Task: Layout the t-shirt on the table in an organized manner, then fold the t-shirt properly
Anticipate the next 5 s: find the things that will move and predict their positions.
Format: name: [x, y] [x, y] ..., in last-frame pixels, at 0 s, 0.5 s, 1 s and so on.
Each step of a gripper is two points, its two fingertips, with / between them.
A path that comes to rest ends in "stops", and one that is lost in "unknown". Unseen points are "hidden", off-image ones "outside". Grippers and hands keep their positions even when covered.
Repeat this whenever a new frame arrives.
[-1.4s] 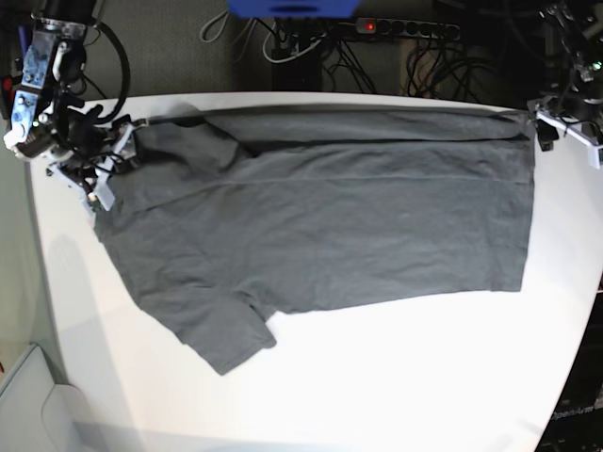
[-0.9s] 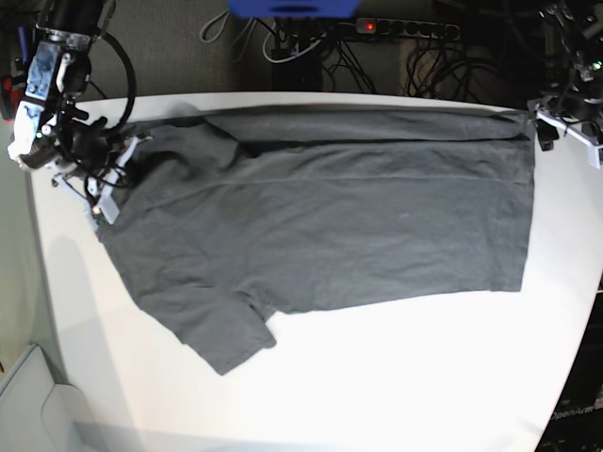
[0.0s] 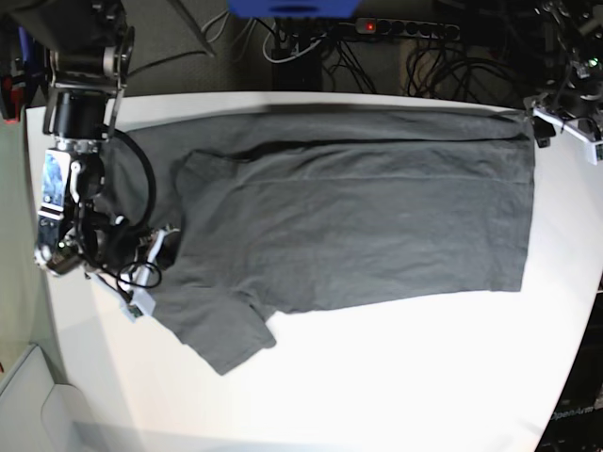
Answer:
robot's left gripper: [577, 137]/[540, 144] [578, 144]/[541, 152] [600, 159]/[563, 169] outside/[578, 273] [540, 284]/[507, 294] [519, 267]/[487, 277] [514, 269]/[482, 279] [511, 266]/[479, 277] [512, 260]/[480, 271] [501, 256]/[497, 257] [488, 245]/[486, 246]
robot's right gripper: [170, 261]/[169, 261] [156, 257]/[155, 257] [153, 249]/[127, 262] [166, 327]/[139, 338] [169, 335]/[143, 345] [171, 314]/[143, 326] [163, 314]/[133, 319] [171, 307]/[142, 309] [167, 297]/[146, 296] [165, 290]/[164, 290] [137, 283]/[136, 283]

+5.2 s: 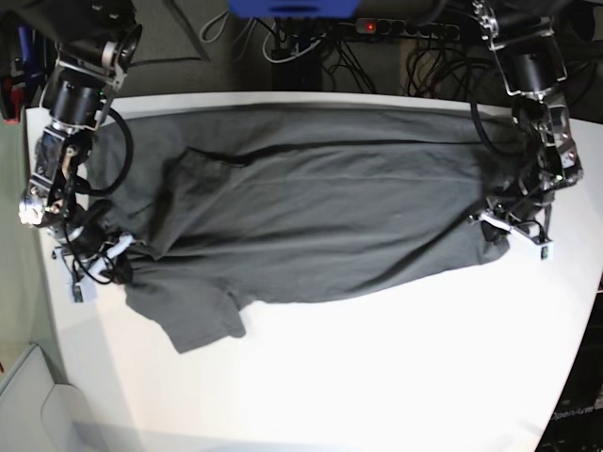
dark grey t-shirt: [296, 210] [292, 189] [289, 172] [286, 158] [285, 146] [289, 142] [297, 154] [302, 165] [300, 164] stops
robot's left gripper: [486, 240]/[485, 240] [515, 246]/[514, 247] [514, 202]/[513, 202] [512, 176]/[510, 176] [519, 174]/[517, 174] [520, 171]/[518, 171] [527, 217]/[525, 217] [523, 228]/[522, 228] [505, 221]/[504, 221] [497, 206]/[496, 206] [510, 206]/[488, 210]
robot's right gripper: [130, 281]/[128, 281] [105, 265]/[104, 265] [103, 219]/[101, 220] [96, 178]/[94, 178] [90, 171]/[88, 171] [102, 148]/[101, 149] [96, 195]/[94, 196] [95, 227]/[93, 228] [114, 195]/[112, 195] [121, 194]/[119, 195] [117, 195]/[99, 200]

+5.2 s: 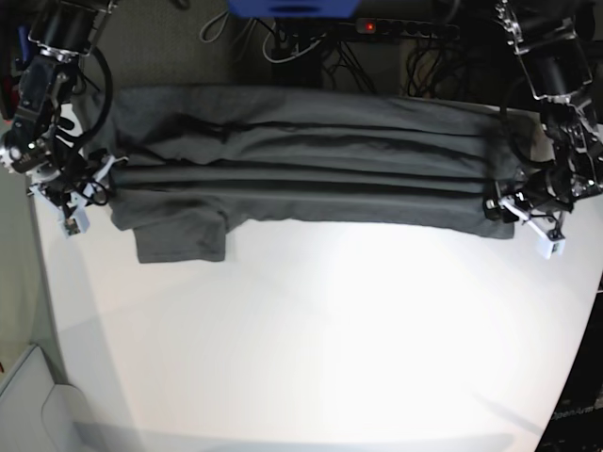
robot's left gripper: [510, 208]/[488, 211] [518, 220]/[492, 222] [539, 233]/[515, 238] [520, 231]/[499, 240] [493, 239]/[480, 244] [486, 237]/[484, 238] [486, 237]/[484, 237] [486, 236]/[484, 237] [485, 238]/[484, 238] [484, 255]/[482, 256] [517, 231]/[515, 232]
robot's right gripper: [113, 196]/[94, 201] [108, 223]/[88, 228] [111, 252]/[91, 257] [125, 265]/[105, 270] [125, 264]/[106, 269] [165, 252]/[146, 259] [160, 265]/[140, 273] [178, 253]/[154, 261] [166, 259]/[165, 260] [122, 281]/[120, 282] [109, 229]/[107, 230]

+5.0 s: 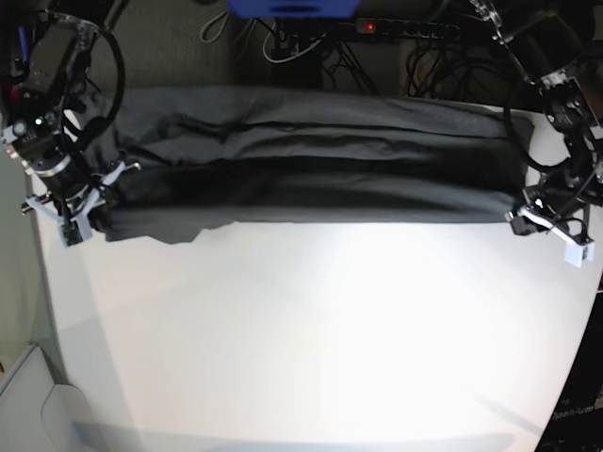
dark grey t-shirt: [301, 160] [297, 152] [295, 145] stops
robot's left gripper: [517, 231]/[515, 232] [509, 188]/[507, 188] [506, 173]/[504, 173] [509, 163]/[507, 164] [517, 158]/[498, 161] [524, 158]/[492, 164] [528, 166]/[495, 171] [527, 167]/[494, 172] [534, 177]/[502, 183] [547, 169]/[516, 178] [539, 156]/[511, 167]
robot's right gripper: [109, 229]/[107, 230] [90, 170]/[88, 171] [110, 125]/[109, 125] [115, 112]/[113, 113] [125, 99]/[115, 101] [112, 98]/[92, 100] [88, 147]/[68, 147] [88, 170]/[68, 170] [113, 137]/[94, 138] [117, 142]/[98, 143] [117, 143]/[99, 143]

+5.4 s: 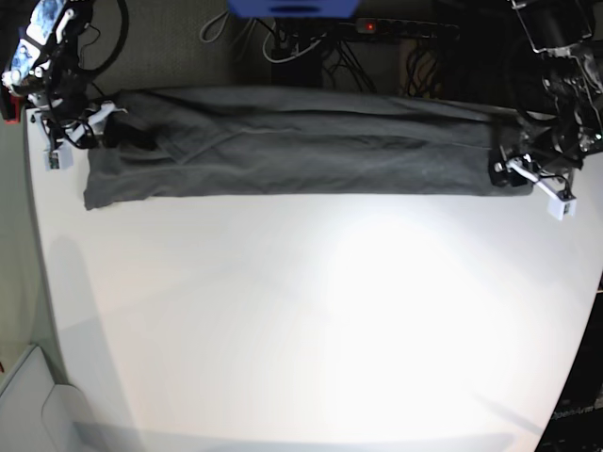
dark grey t-shirt: [297, 145] [295, 142] [267, 153] [244, 153] stops
robot's left gripper: [515, 171]/[490, 177] [495, 180]/[491, 181] [423, 208]/[420, 210] [332, 201]/[329, 203] [307, 180]/[301, 184] [304, 208]/[274, 218] [355, 198]/[355, 198] [245, 171]/[244, 171] [317, 185]/[316, 185] [356, 167]/[355, 167] [360, 180]/[359, 180]
robot's right gripper: [117, 143]/[98, 143] [122, 144]/[103, 145] [123, 155]/[104, 157] [124, 157]/[105, 158] [125, 159]/[105, 161] [125, 160]/[106, 161] [125, 164]/[106, 165] [125, 164]/[106, 165] [120, 167]/[100, 168] [101, 182]/[68, 185] [117, 164]/[87, 164]

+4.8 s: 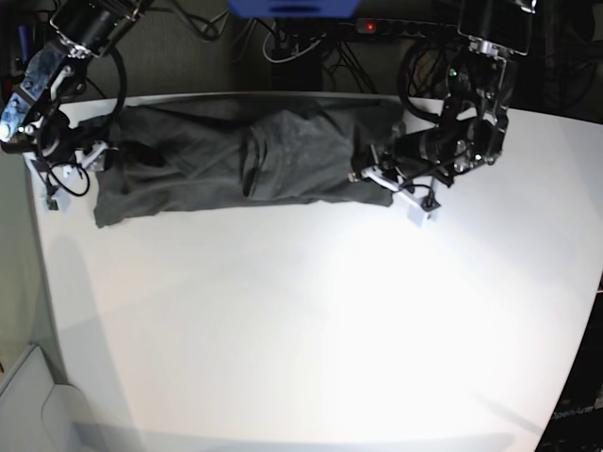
dark grey t-shirt: [241, 154] [243, 156] [243, 156] [243, 156] [242, 156] [244, 156] [242, 168] [269, 172] [297, 174] stops
robot's left gripper: [359, 175]/[358, 175] [361, 188]/[360, 189] [368, 210]/[367, 211] [418, 201]/[417, 202] [392, 171]/[391, 172] [369, 194]/[368, 194] [373, 189]/[373, 190] [387, 191]/[386, 192] [392, 193]/[392, 194] [418, 189]/[418, 190] [419, 181]/[418, 182]
robot's right gripper: [109, 164]/[78, 164] [129, 168]/[101, 166] [124, 165]/[120, 165] [125, 165]/[122, 164] [125, 165]/[122, 165] [127, 160]/[124, 160] [115, 211]/[112, 211] [219, 211]/[217, 213] [323, 182]/[321, 184] [325, 197]/[323, 199] [347, 176]/[329, 202]

